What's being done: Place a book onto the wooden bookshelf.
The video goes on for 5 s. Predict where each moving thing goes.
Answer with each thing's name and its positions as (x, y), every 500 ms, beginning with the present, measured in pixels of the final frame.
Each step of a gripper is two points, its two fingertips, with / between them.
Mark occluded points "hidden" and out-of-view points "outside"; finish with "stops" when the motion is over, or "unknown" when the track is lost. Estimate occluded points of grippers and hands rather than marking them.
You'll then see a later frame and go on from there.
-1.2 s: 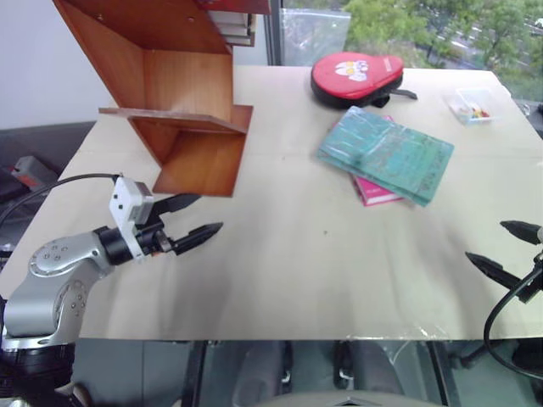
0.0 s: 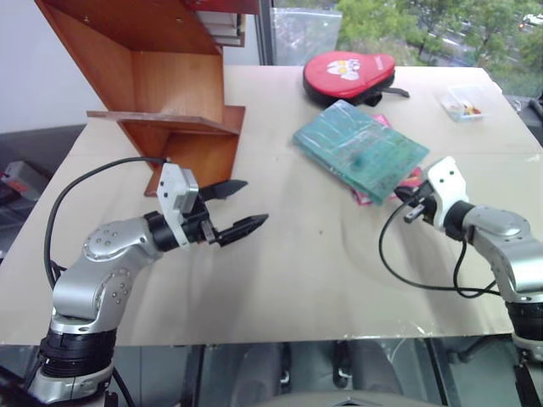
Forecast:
green plastic-covered book: (361, 151) (364, 153) (366, 153) (369, 152) (367, 151) (375, 103) (270, 78) (182, 87) (177, 101) (157, 106) (147, 105)
pink book: (373, 159) (380, 160) (382, 161) (385, 161) (381, 160) (376, 159) (377, 159) (377, 158) (376, 158) (370, 156) (369, 156)
left gripper: (248, 182)/(269, 215) (291, 175)/(301, 190) (343, 165)/(338, 174) (355, 157)/(352, 166) (350, 157)/(348, 164) (323, 116)/(324, 125) (220, 78)/(222, 91) (158, 79)/(158, 93) (184, 93)/(184, 106) (167, 92)/(163, 134) (141, 75)/(156, 124)
right gripper: (397, 187)/(394, 191) (430, 191)/(409, 211) (436, 189)/(398, 225) (419, 193)/(382, 229) (422, 193)/(385, 227) (443, 191)/(405, 221) (459, 140)/(425, 182) (421, 114)/(395, 168) (393, 94)/(367, 153) (387, 90)/(361, 149) (388, 99)/(367, 154)

